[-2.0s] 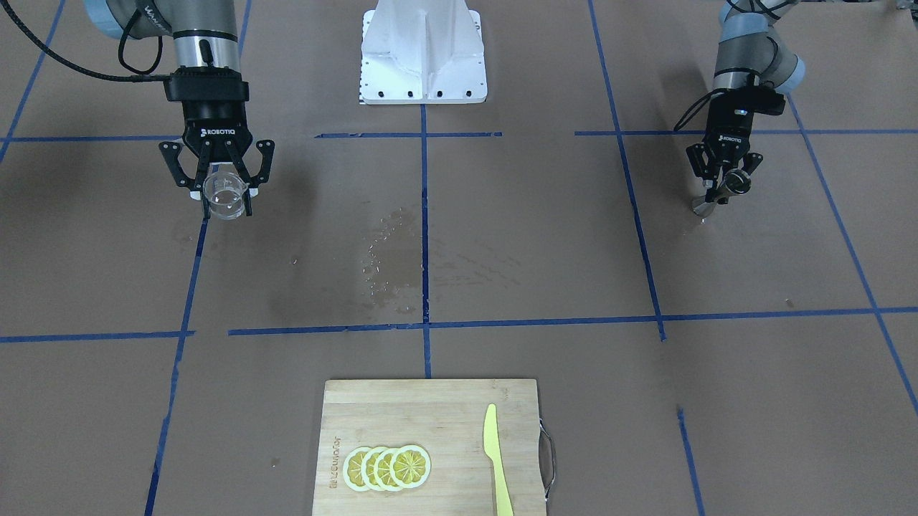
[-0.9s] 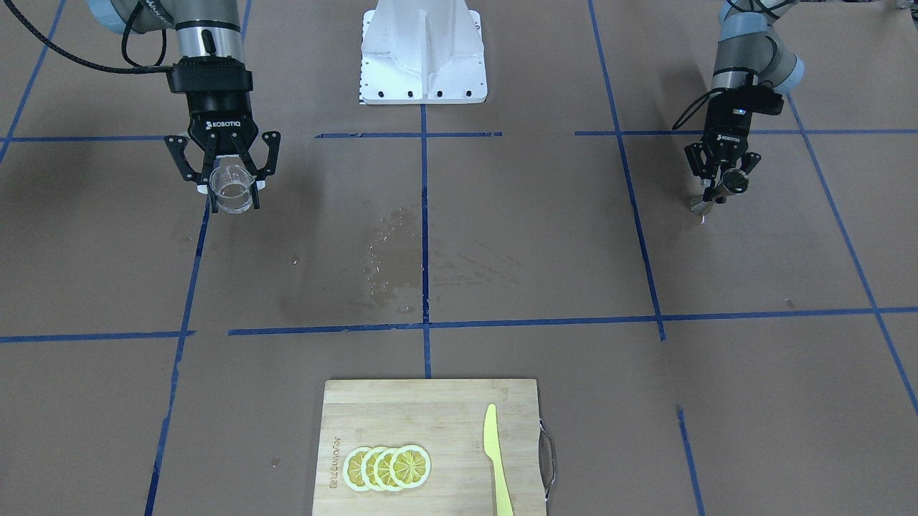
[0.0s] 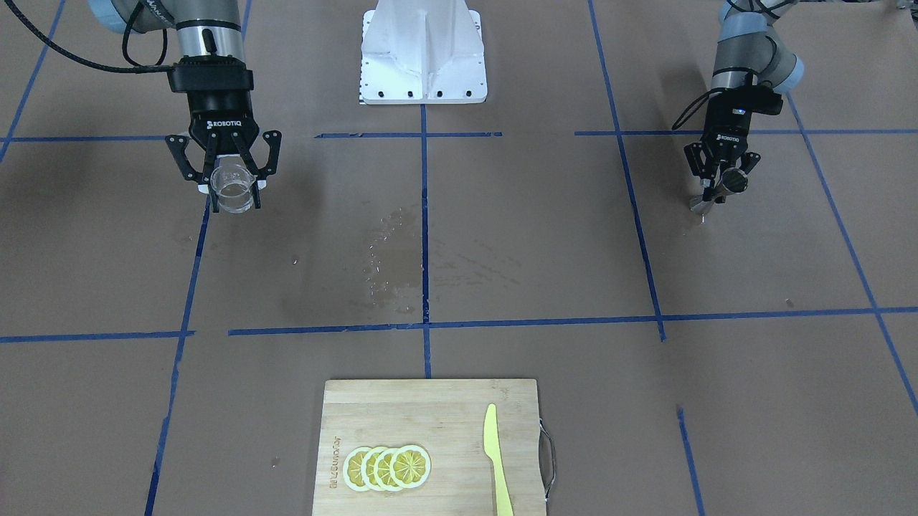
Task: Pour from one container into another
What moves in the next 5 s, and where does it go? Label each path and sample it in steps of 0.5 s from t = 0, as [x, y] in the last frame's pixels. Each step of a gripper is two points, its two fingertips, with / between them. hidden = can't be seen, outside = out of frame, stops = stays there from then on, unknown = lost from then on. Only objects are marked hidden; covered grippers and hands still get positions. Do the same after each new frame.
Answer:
clear glass cup: [232, 186] [234, 185] [236, 184] [238, 184] [239, 183] [239, 182] [233, 184] [209, 189] [179, 195] [171, 201] [174, 208]
robot's left gripper: [718, 204]/[708, 203] [716, 204]/[706, 202] [717, 204]/[703, 201] [719, 203]/[700, 200] [720, 199]/[687, 191] [735, 178]/[701, 168] [776, 156]/[732, 142] [836, 166]/[786, 152] [900, 205]/[843, 189] outside/[868, 221] outside/[863, 219]
robot's right gripper: [254, 211]/[217, 214] [255, 210]/[218, 213] [257, 208]/[221, 212] [260, 207]/[223, 211] [263, 205]/[226, 209] [263, 205]/[226, 209] [256, 208]/[220, 212] [235, 211]/[198, 213] [200, 215]/[164, 217] [187, 225]/[155, 225] [201, 229]/[171, 230]

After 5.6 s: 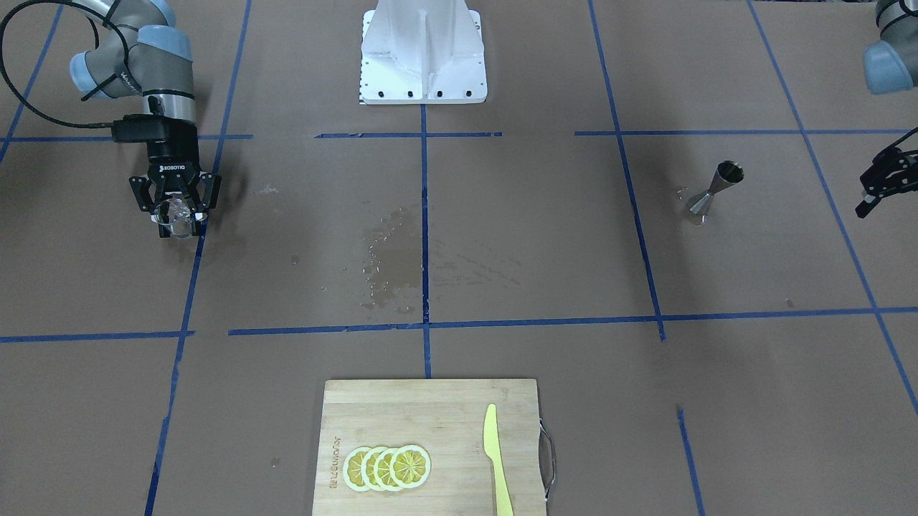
robot's left gripper: outside/[861, 216] outside/[862, 214] outside/[862, 212] outside/[863, 212] outside/[863, 212] outside/[864, 212] outside/[864, 212] outside/[864, 212] outside/[883, 212] outside outside
robot's right gripper: [195, 239]/[167, 240] [200, 238]/[172, 240] [204, 236]/[177, 238] [202, 237]/[175, 238] [203, 236]/[175, 238] [220, 224]/[170, 228] [207, 189]/[158, 197] [171, 165]/[120, 176] [54, 184]/outside outside outside

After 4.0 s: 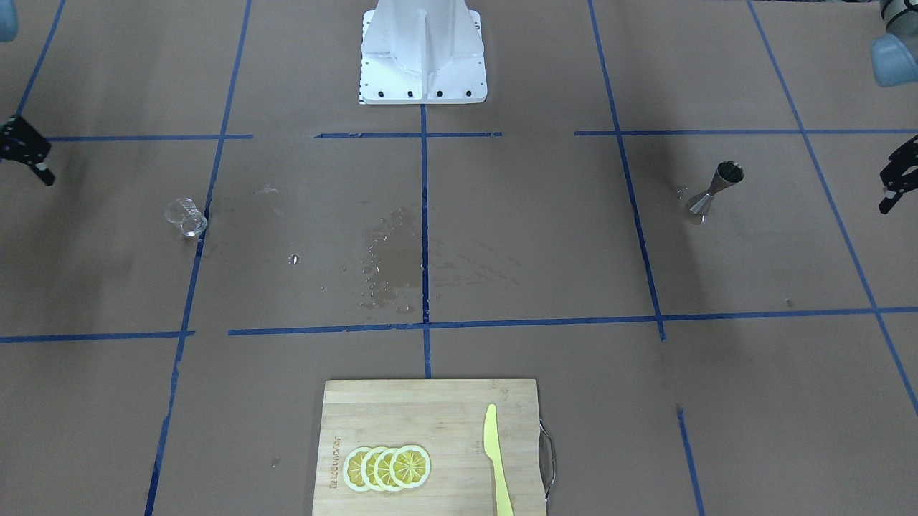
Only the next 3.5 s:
robot's left gripper: outside/[885, 212] outside outside outside outside/[915, 173] outside/[911, 168] outside/[912, 166] outside/[915, 153]
robot's right gripper: [50, 185]/outside outside outside outside outside outside outside outside

